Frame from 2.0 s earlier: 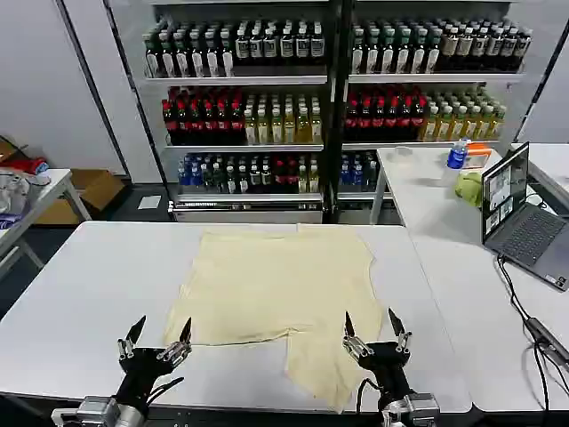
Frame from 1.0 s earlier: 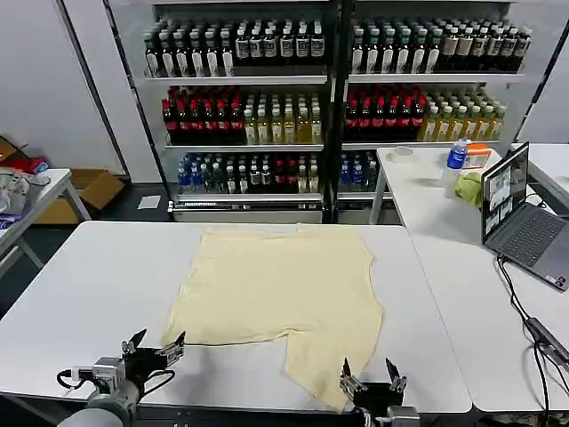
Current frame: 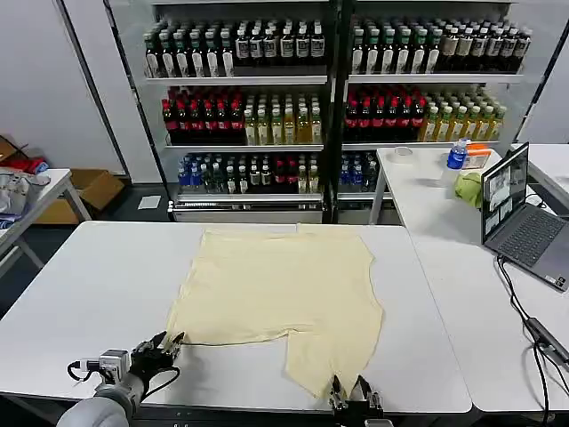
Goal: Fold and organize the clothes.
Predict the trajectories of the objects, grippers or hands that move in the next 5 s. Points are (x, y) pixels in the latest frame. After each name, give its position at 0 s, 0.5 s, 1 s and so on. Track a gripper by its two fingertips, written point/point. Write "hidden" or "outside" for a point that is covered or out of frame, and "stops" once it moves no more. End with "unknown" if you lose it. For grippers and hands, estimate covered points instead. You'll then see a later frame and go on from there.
pale yellow T-shirt: (284, 298) (285, 298) (285, 298) (285, 296) (284, 293) (273, 292) stops
robot's left gripper: (176, 336)/(176, 336) (174, 339)/(175, 339) (176, 334)/(177, 334) (167, 321)/(167, 321) (165, 311)/(166, 311) (167, 297)/(168, 297) (153, 292)/(183, 292) (157, 326)/(189, 327) (172, 358)/(172, 358) (175, 362)/(175, 362) (177, 361)/(177, 361)
robot's right gripper: (342, 380)/(346, 380) (344, 379)/(344, 379) (355, 366)/(355, 366) (363, 342)/(363, 342) (359, 312)/(359, 312) (358, 289)/(358, 289) (356, 291)/(356, 291) (353, 297)/(353, 297) (354, 296)/(354, 296) (354, 297)/(354, 297) (356, 292)/(356, 292)

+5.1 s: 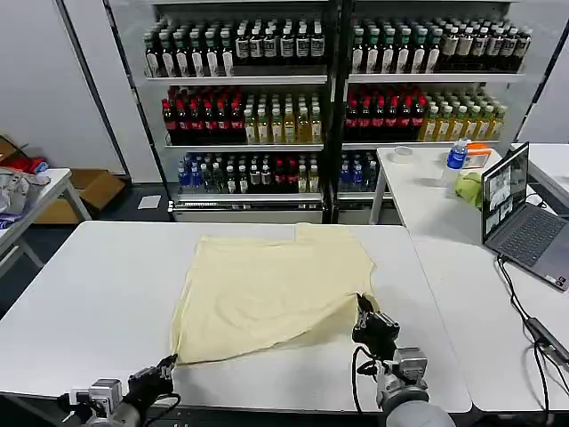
pale yellow T-shirt: (271, 290) (275, 283) (279, 278) (280, 278) (282, 278) (282, 279) (282, 279) (282, 279) (283, 280) (288, 283) (291, 291)
robot's left gripper: (177, 357)/(177, 357) (163, 333)/(163, 333) (164, 308)/(164, 308) (176, 292)/(176, 292) (189, 292)/(192, 292) (176, 293)/(204, 293) (170, 301)/(198, 301) (183, 305)/(183, 305) (184, 308)/(184, 308) (188, 312)/(188, 312) (191, 328)/(191, 328)
robot's right gripper: (356, 291)/(356, 291) (357, 285)/(357, 285) (356, 284)/(356, 284) (356, 286)/(356, 286) (339, 293)/(370, 289) (343, 296)/(374, 293) (352, 308)/(383, 306) (359, 317)/(377, 315) (368, 320)/(368, 320) (368, 323)/(368, 323) (374, 335)/(374, 335)

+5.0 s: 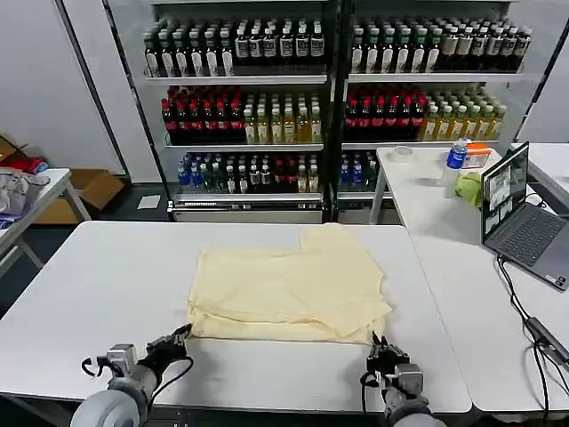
pale yellow T-shirt: (291, 291) (287, 312) (283, 329) stops
robot's left gripper: (191, 328)/(191, 328) (182, 351)/(183, 351) (147, 377)/(180, 374) (134, 372)/(169, 369) (133, 342)/(167, 340) (146, 304)/(177, 303) (169, 284)/(197, 283) (181, 277)/(208, 278) (197, 282)/(197, 282) (200, 285)/(200, 285) (200, 286)/(200, 286)
robot's right gripper: (374, 335)/(374, 335) (379, 355)/(379, 355) (361, 377)/(396, 369) (366, 368)/(402, 359) (362, 324)/(397, 317) (350, 277)/(380, 272) (339, 255)/(366, 251) (333, 246)/(358, 242) (330, 247)/(349, 245) (334, 253)/(334, 253) (337, 250)/(337, 250)

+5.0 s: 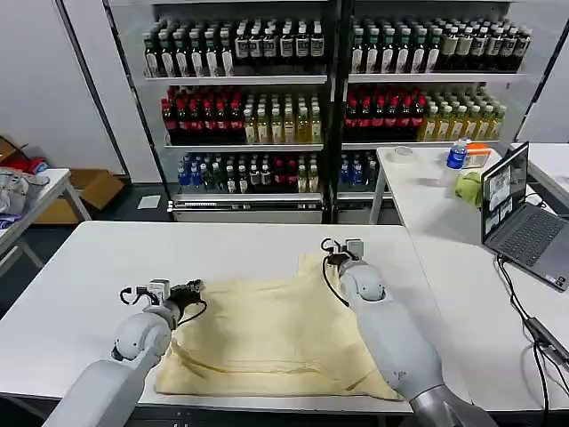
pale yellow T-shirt: (282, 332) (281, 330) (279, 331) (280, 336) (280, 344) (280, 352) stops
robot's left gripper: (200, 286)/(200, 286) (194, 278)/(194, 278) (186, 274)/(187, 274) (180, 284)/(181, 284) (182, 300)/(182, 300) (183, 316)/(183, 316) (169, 320)/(198, 322) (163, 321)/(193, 321) (162, 335)/(193, 332) (174, 345)/(194, 341) (185, 348)/(186, 348)
robot's right gripper: (337, 250)/(337, 250) (338, 238)/(338, 238) (342, 239)/(342, 239) (352, 254)/(352, 254) (358, 273)/(358, 273) (359, 286)/(359, 286) (343, 296)/(373, 292) (353, 295)/(384, 292) (356, 301)/(388, 297) stops

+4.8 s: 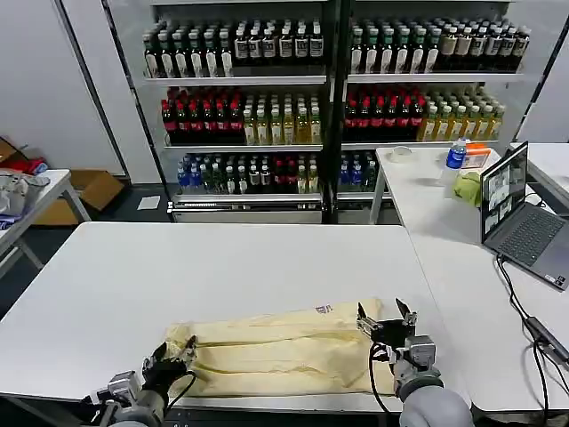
pale yellow T-shirt: (280, 353) (282, 352) (263, 350) (234, 344) (205, 338) (201, 336) (214, 336) (224, 338) stops
robot's left gripper: (184, 346)/(184, 346) (185, 348)/(185, 348) (161, 334)/(161, 334) (95, 303)/(96, 303) (97, 290)/(98, 290) (132, 292)/(133, 292) (185, 298)/(186, 298) (230, 294)/(241, 296) (238, 295)/(270, 305) (226, 296)/(259, 301) (218, 321)/(250, 322)

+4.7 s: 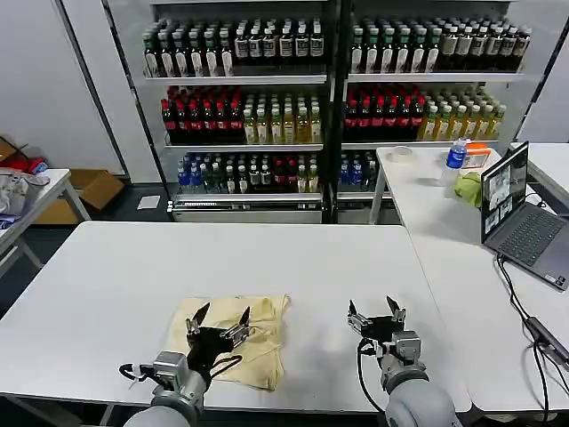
robot's left gripper: (215, 306)/(249, 309) (217, 326)/(248, 326) (222, 329)/(240, 328) (231, 326)/(233, 326) (234, 329)/(236, 328) (242, 344)/(273, 344) (262, 352)/(293, 355) (202, 334)/(233, 332) (151, 331)/(178, 321) (158, 335)/(181, 321) (179, 329)/(200, 316)

